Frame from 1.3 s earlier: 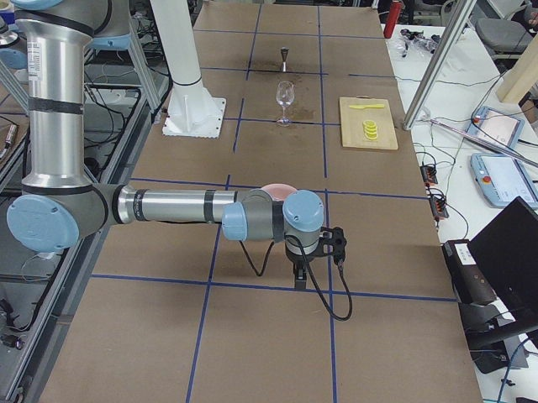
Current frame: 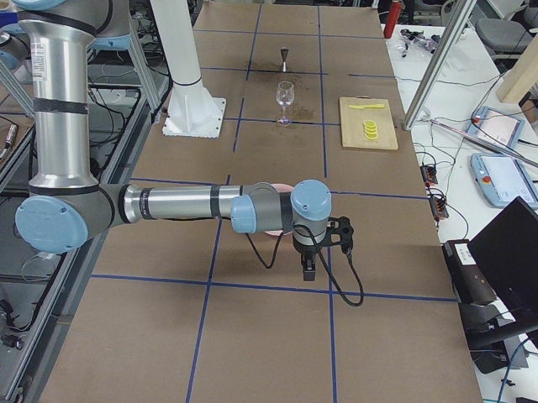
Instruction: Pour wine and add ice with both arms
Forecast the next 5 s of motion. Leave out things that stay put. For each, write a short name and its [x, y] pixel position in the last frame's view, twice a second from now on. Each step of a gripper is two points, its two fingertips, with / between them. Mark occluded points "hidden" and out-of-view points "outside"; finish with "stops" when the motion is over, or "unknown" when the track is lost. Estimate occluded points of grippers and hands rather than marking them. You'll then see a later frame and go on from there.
robot's left gripper: outside outside outside/[289, 2] [282, 7]/[282, 10] [272, 20]/[273, 24] [263, 33]/[265, 39] [263, 38]/[264, 45] [267, 43]/[268, 52] [269, 50]/[270, 58] [271, 52]/[272, 61] [273, 54]/[274, 63]
robot's right gripper: [306, 245]/[307, 274] [308, 242]/[311, 271] [308, 241]/[311, 270] [308, 242]/[310, 271] [310, 240]/[310, 269] [313, 234]/[315, 263] [313, 233]/[314, 261] [314, 230]/[315, 258] [315, 227]/[316, 255] stops

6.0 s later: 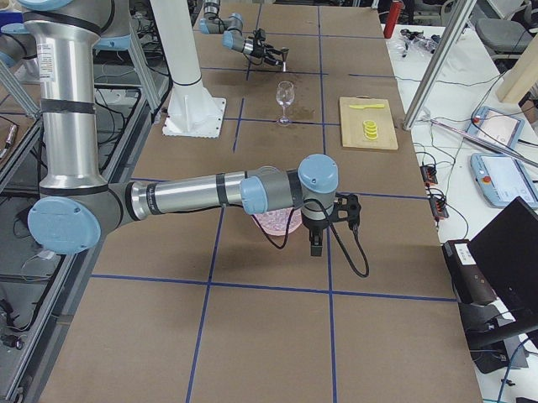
robot's left gripper: [280, 54]/[281, 64] [282, 55]/[284, 64] [284, 57]/[286, 66] [285, 57]/[288, 66] [287, 56]/[289, 64] [287, 56]/[289, 64] [287, 57]/[289, 64] stops

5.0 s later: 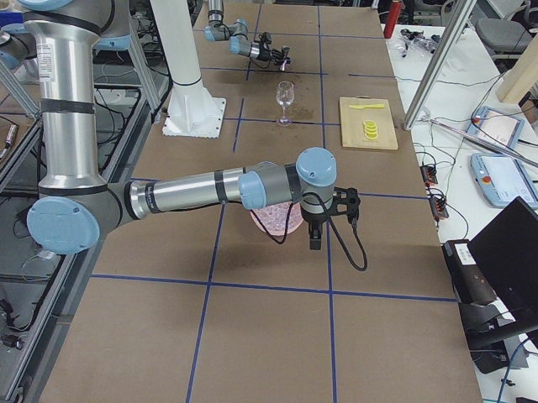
steel jigger: [284, 59] [284, 55] [285, 52] [286, 49] [287, 46] [289, 43] [289, 44] [289, 47] [289, 49] [289, 52] [285, 57]
robot's left gripper: [289, 61]/[289, 63] [289, 58]/[290, 60] [290, 53]/[290, 55] [293, 49]/[293, 51] [294, 44]/[294, 46] [295, 44]/[295, 46] [296, 47]/[296, 49] [296, 49]/[296, 51] [296, 51]/[296, 54] [297, 55]/[296, 58] [293, 59]/[292, 62]
robot's right gripper: [315, 217]/[315, 245] [315, 215]/[315, 243] [316, 210]/[315, 238] [314, 197]/[313, 223] [310, 189]/[309, 214] [297, 187]/[296, 211] [285, 188]/[284, 211] [282, 192]/[280, 213] stops

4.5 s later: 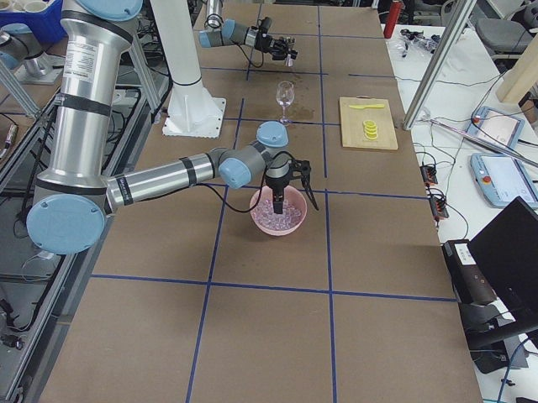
steel jigger: [289, 52] [285, 57] [282, 61] [283, 62] stops
robot's left gripper: [297, 55]/[296, 58] [293, 59]/[292, 62] [289, 66]/[287, 69] [289, 70]/[287, 74] [292, 71]/[291, 75] [298, 67]/[296, 71] stops

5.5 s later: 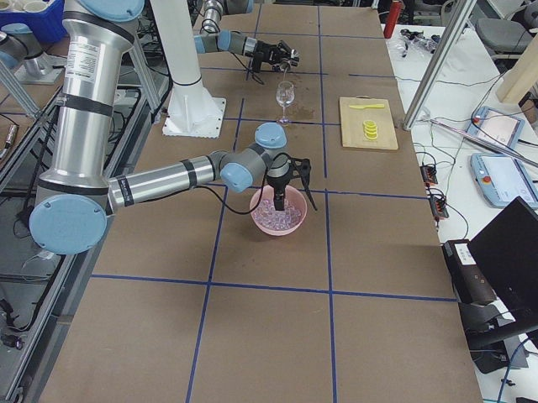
steel jigger: [286, 60] [286, 59] [286, 58] [288, 56] [291, 53] [294, 50] [296, 48] [297, 46] stops
robot's left gripper: [298, 61]/[297, 65] [298, 59]/[297, 63] [298, 58]/[297, 62] [299, 56]/[297, 61] [300, 55]/[299, 59] [304, 53]/[302, 58] [305, 51]/[303, 55] [305, 49]/[304, 52] stops
robot's right gripper: [283, 188]/[282, 209] [283, 188]/[282, 209] [283, 188]/[282, 209] [283, 188]/[282, 210] [285, 194]/[285, 215] [283, 197]/[284, 218] [283, 201]/[283, 220] [283, 204]/[283, 219] [283, 206]/[283, 219] [282, 208]/[282, 220] [282, 210]/[282, 215]

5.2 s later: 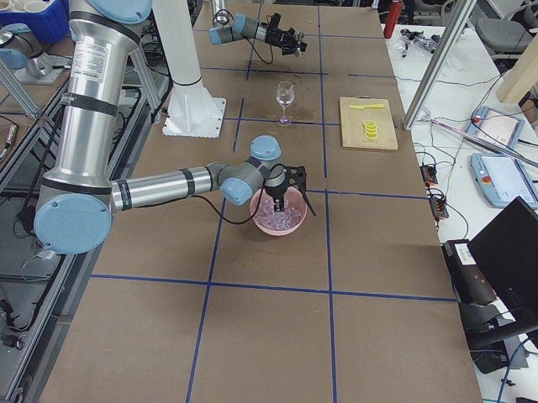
clear ice cube: [279, 209] [283, 199] [286, 192] [288, 185] [289, 174] [295, 148] [301, 121] [298, 113] stops
robot's left gripper: [306, 47]/[305, 50] [305, 48]/[304, 52] [303, 46]/[302, 49] [301, 43]/[300, 45] [300, 48]/[300, 50] [298, 52]/[298, 54] [293, 57]/[293, 59] [290, 60]/[290, 62] stops
robot's right gripper: [282, 206]/[282, 211] [285, 194]/[285, 199] [291, 187]/[291, 193] [292, 179]/[293, 184] [293, 164]/[293, 170] [302, 140]/[302, 146] [305, 114]/[304, 120] [303, 106]/[302, 112] stops

